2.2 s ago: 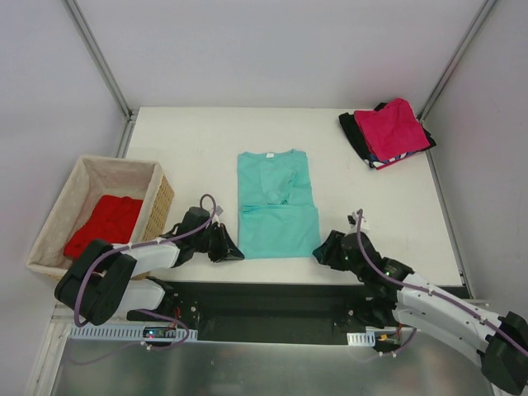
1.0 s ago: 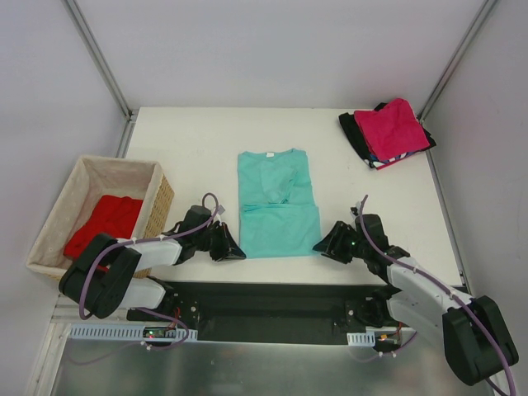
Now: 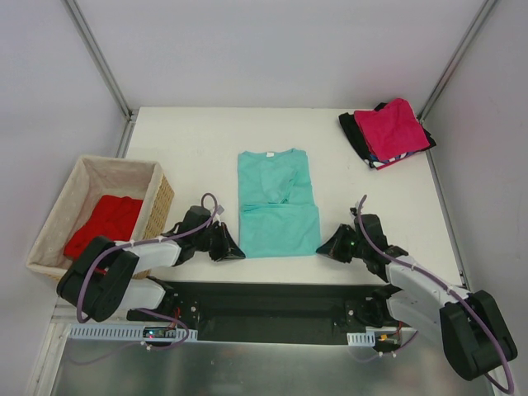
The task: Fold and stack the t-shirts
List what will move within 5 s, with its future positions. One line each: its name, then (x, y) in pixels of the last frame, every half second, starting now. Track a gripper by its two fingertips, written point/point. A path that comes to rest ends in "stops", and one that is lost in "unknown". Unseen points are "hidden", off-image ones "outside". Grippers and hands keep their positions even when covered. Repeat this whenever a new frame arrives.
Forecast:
teal t-shirt: (277, 205) (276, 201) (276, 192) (276, 189) (276, 204) (276, 216) (276, 219) (277, 215) (278, 208) (277, 203) (275, 192)
robot's left gripper: (244, 255)/(244, 254) (244, 242)/(245, 242) (246, 221)/(247, 221) (240, 215)/(241, 215) (231, 245)/(231, 245) (232, 253)/(233, 253) (238, 261)/(239, 261) (240, 249)/(241, 249) (244, 227)/(244, 226) (242, 208)/(243, 208) (243, 192)/(243, 192)
robot's right gripper: (317, 250)/(317, 250) (318, 236)/(318, 236) (313, 219)/(313, 219) (317, 212)/(317, 212) (319, 242)/(319, 242) (311, 259)/(311, 259) (311, 263)/(311, 263) (316, 253)/(316, 253) (322, 233)/(322, 233) (312, 208)/(312, 208) (311, 192)/(311, 192)

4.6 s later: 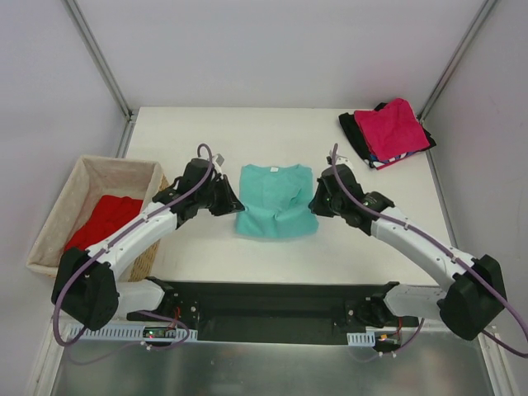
teal t-shirt: (276, 202) (275, 191) (275, 177) (273, 177) (269, 200) (270, 217) (273, 224) (273, 221) (275, 217) (275, 214) (276, 210)
robot's left gripper: (243, 207)/(243, 207) (243, 189)/(243, 188) (244, 175)/(245, 175) (241, 183)/(242, 183) (226, 226)/(227, 225) (225, 258)/(225, 258) (229, 267)/(229, 267) (229, 250)/(230, 250) (232, 227)/(233, 227) (237, 207)/(238, 206) (243, 188)/(243, 188)
robot's right gripper: (311, 205)/(311, 205) (311, 189)/(311, 189) (312, 176)/(312, 176) (313, 186)/(313, 186) (309, 224)/(309, 224) (311, 265)/(311, 265) (312, 276)/(312, 276) (311, 258)/(311, 258) (325, 229)/(325, 229) (322, 211)/(322, 211) (316, 197)/(316, 197)

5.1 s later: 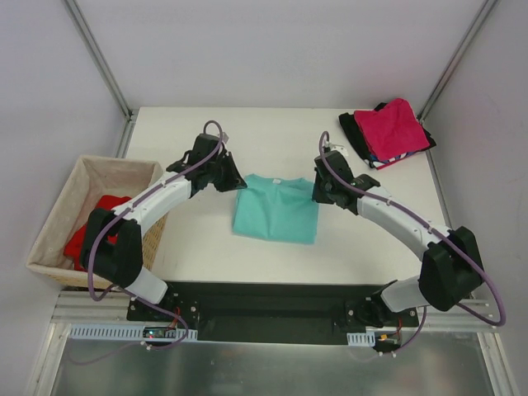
teal t-shirt: (276, 209) (278, 205) (278, 201) (277, 198) (277, 198) (276, 199) (275, 200) stops
robot's left gripper: (246, 185)/(246, 185) (246, 180)/(246, 180) (233, 177)/(255, 168) (240, 160)/(261, 151) (263, 200)/(284, 193) (262, 211)/(282, 204) (259, 215)/(279, 208) stops
robot's right gripper: (316, 195)/(316, 195) (318, 188)/(318, 188) (306, 179)/(326, 182) (304, 162)/(330, 165) (314, 192)/(341, 193) (320, 190)/(347, 193) (300, 208)/(326, 210) (287, 208)/(311, 210) (280, 224)/(302, 228) (278, 224)/(299, 228) (277, 214)/(299, 218)

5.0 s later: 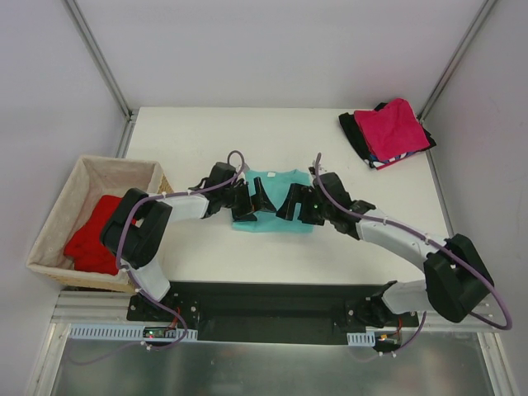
teal t-shirt: (273, 201) (270, 203) (268, 209) (271, 222) (267, 236) stops
robot's left gripper: (257, 218)/(276, 210) (255, 219)/(274, 210) (251, 226)/(269, 219) (251, 241)/(268, 234) (247, 258)/(266, 252) (244, 259)/(263, 252) (240, 256)/(260, 251) (243, 225)/(265, 223) (239, 226)/(262, 224) (233, 227)/(256, 223) (232, 229)/(255, 224)
robot's right gripper: (277, 214)/(299, 217) (279, 216)/(300, 221) (278, 219)/(297, 224) (282, 242)/(302, 245) (281, 252)/(302, 254) (277, 258)/(300, 259) (275, 259)/(298, 259) (302, 195)/(330, 197) (362, 146)/(389, 156) (356, 133)/(378, 143) (367, 124)/(388, 135)

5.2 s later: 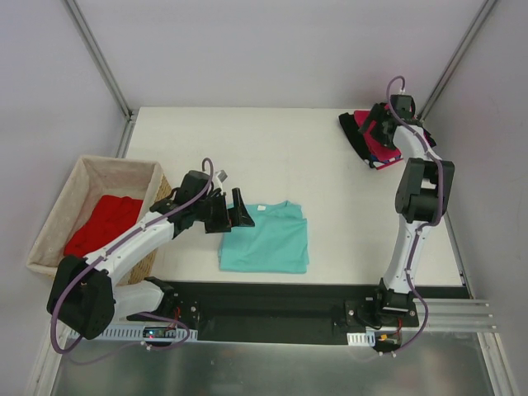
stack of folded shirts with pink top: (387, 134) (387, 134) (373, 145) (360, 157) (346, 164) (334, 173) (329, 176) stops
robot's left gripper: (231, 228)/(254, 223) (231, 229)/(254, 223) (231, 228)/(253, 223) (229, 230)/(251, 225) (227, 232)/(248, 228) (226, 233)/(246, 230) (223, 237)/(244, 233) (219, 247)/(241, 242) (216, 264)/(237, 256) (215, 273)/(235, 263) (223, 264)/(241, 254)
robot's right gripper: (363, 132)/(383, 143) (360, 135)/(378, 149) (353, 143)/(370, 158) (325, 157)/(343, 172) (305, 164)/(324, 178) (293, 175)/(313, 188) (291, 182)/(313, 193) (318, 188)/(347, 192) (322, 215)/(350, 218) stops

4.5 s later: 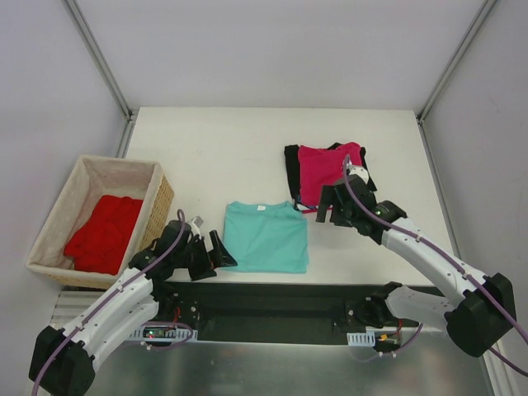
robot's left gripper: (215, 273)/(235, 262) (223, 264)/(241, 254) (227, 265)/(230, 263) (228, 265)/(228, 265) (228, 265)/(229, 265) (228, 265)/(229, 265) (228, 264)/(228, 264) (228, 264)/(228, 264) (227, 264)/(227, 263) stops
robot's right gripper: (319, 214)/(347, 217) (319, 215)/(347, 218) (319, 215)/(347, 218) (313, 214)/(340, 217) (292, 221)/(314, 226) (282, 214)/(301, 219) (283, 218)/(302, 223) (286, 223)/(305, 228) (282, 220)/(300, 224) (285, 223)/(298, 226) (291, 229)/(292, 229)

